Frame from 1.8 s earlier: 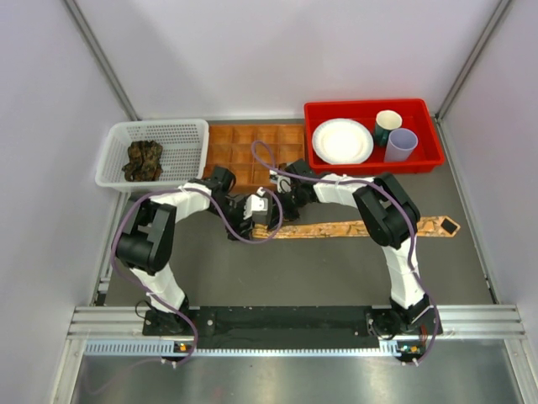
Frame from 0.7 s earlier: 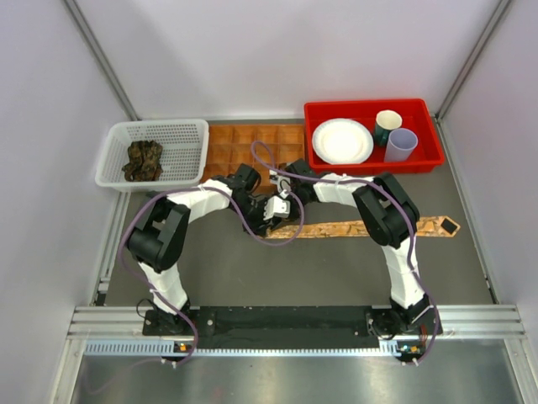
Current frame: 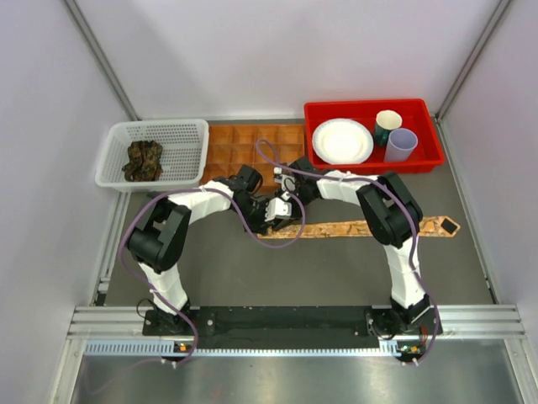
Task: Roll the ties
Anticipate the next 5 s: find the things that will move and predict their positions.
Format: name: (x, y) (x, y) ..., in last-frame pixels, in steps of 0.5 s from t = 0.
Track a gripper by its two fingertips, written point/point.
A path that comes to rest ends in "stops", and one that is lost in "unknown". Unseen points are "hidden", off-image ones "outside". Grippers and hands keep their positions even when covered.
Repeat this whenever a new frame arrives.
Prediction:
robot's left gripper: (266, 231)/(266, 235) (266, 231)/(266, 234) (267, 230)/(266, 237) (259, 219)/(260, 240) (270, 219)/(268, 240) (269, 233)/(268, 238) (260, 221)/(260, 245) (258, 220)/(259, 244) (267, 229)/(267, 243) stops

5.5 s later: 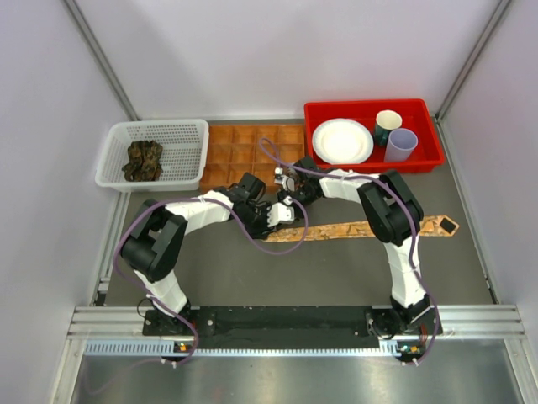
robot's left gripper: (267, 231)/(267, 239) (257, 218)/(261, 243) (261, 208)/(268, 231) (260, 226)/(260, 246) (265, 229)/(265, 241) (272, 227)/(272, 235) (275, 231)/(275, 238) (274, 232)/(273, 237) (274, 232)/(273, 237) (274, 233)/(273, 237) (273, 228)/(272, 241)
robot's right gripper: (273, 230)/(273, 230) (276, 232)/(276, 232) (277, 233)/(277, 233) (278, 233)/(278, 233) (278, 233)/(278, 233) (278, 233)/(278, 233) (278, 233)/(278, 233) (281, 235)/(284, 235) (278, 231)/(285, 233) (277, 230)/(281, 231) (279, 231)/(279, 231)

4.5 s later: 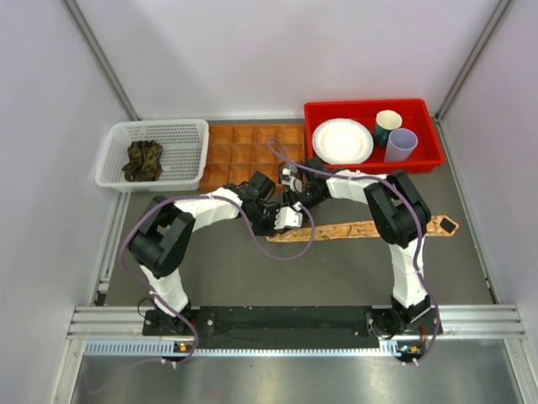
robot's left gripper: (274, 233)/(273, 237) (273, 228)/(271, 242) (270, 224)/(270, 244) (284, 231)/(283, 239) (270, 218)/(273, 240) (281, 215)/(283, 234) (270, 225)/(269, 246) (278, 226)/(276, 248) (284, 227)/(281, 249) (282, 234)/(282, 242) (280, 228)/(281, 247)
robot's right gripper: (277, 230)/(280, 231) (280, 232)/(280, 232) (283, 234)/(283, 234) (287, 235)/(287, 235) (288, 234)/(288, 234) (289, 234)/(289, 234) (287, 237)/(287, 237) (288, 245)/(288, 245) (289, 245)/(289, 245) (288, 240)/(288, 240) (289, 239)/(289, 239)

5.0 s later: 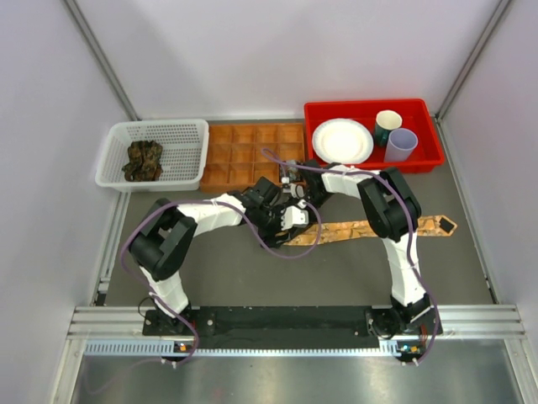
robot's left gripper: (280, 228)/(280, 247) (282, 226)/(282, 243) (281, 236)/(281, 240) (281, 237)/(281, 238) (281, 231)/(281, 233) (280, 229)/(280, 231) (280, 230)/(280, 231) (279, 230)/(280, 232) (279, 230)/(279, 232) (279, 231)/(279, 232) (266, 217)/(271, 236)
robot's right gripper: (289, 239)/(289, 239) (289, 239)/(289, 239) (289, 239)/(289, 239) (304, 227)/(304, 227) (305, 226)/(305, 226) (304, 220)/(306, 220) (288, 224)/(293, 226) (282, 225)/(287, 228) (282, 226)/(288, 229) (283, 229)/(283, 229) (285, 232)/(285, 232)

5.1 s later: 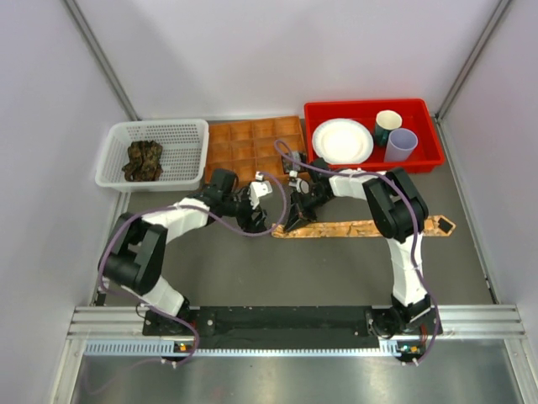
robot's left gripper: (263, 212)/(270, 231) (276, 219)/(280, 235) (281, 226)/(282, 235) (284, 227)/(285, 234) (285, 229)/(285, 235) (284, 230)/(284, 235) (284, 230)/(284, 235) (284, 230)/(284, 235) (284, 226)/(285, 239) (276, 219)/(279, 234) (282, 226)/(283, 241)
robot's right gripper: (285, 232)/(285, 232) (286, 231)/(286, 231) (286, 231)/(286, 231) (287, 231)/(287, 231) (287, 231)/(287, 231) (290, 227)/(296, 230) (288, 226)/(295, 230) (289, 227)/(293, 230) (296, 233)/(296, 233) stops

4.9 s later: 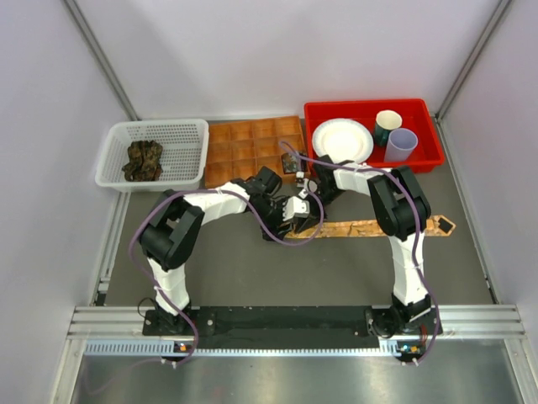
robot's left gripper: (283, 226)/(283, 242) (288, 222)/(288, 237) (284, 225)/(283, 236) (286, 227)/(286, 234) (292, 226)/(292, 234) stops
robot's right gripper: (297, 233)/(297, 233) (296, 231)/(296, 231) (296, 231)/(296, 231) (296, 231)/(296, 231) (296, 231)/(296, 231) (296, 231)/(296, 231) (296, 231)/(296, 231) (296, 230)/(297, 230) (299, 225)/(301, 226) stops

